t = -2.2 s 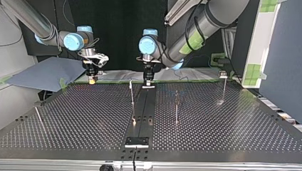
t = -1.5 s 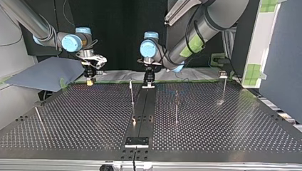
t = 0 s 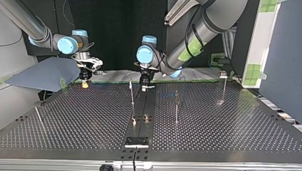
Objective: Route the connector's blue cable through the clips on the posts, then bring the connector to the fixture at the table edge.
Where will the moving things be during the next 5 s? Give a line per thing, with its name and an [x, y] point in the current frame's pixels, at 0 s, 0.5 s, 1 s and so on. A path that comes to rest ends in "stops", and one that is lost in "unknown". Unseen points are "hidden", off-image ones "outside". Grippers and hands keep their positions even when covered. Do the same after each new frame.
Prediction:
robot's left gripper: [144, 89] [142, 86] [139, 83] [134, 78] [133, 77] [133, 77] [130, 72] [134, 72] [145, 73] [154, 66] [158, 59]

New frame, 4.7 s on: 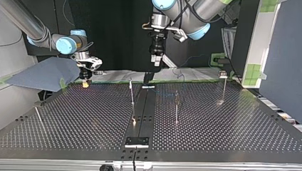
blue cable: [155, 91] [155, 91] [155, 91] [155, 91] [153, 90] [149, 87] [144, 85] [139, 83] [134, 82] [130, 81] [130, 81]
small cable connector: [86, 85] [86, 85] [87, 85] [87, 85] [82, 88] [75, 91] [66, 93] [56, 94] [44, 94] [33, 94] [35, 96]
robot's left gripper: [155, 63] [159, 58] [163, 52] [167, 48] [170, 51] [173, 46] [171, 46] [172, 47] [175, 48] [177, 48] [179, 49]
robot's right gripper: [87, 83] [88, 83] [88, 83] [88, 83] [84, 85] [77, 91] [68, 95] [57, 94] [37, 92] [31, 92] [36, 95]

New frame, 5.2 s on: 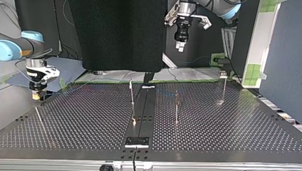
robot's right gripper: [39, 95] [37, 98] [37, 97] [39, 98] [36, 98] [38, 99] [39, 101] stops

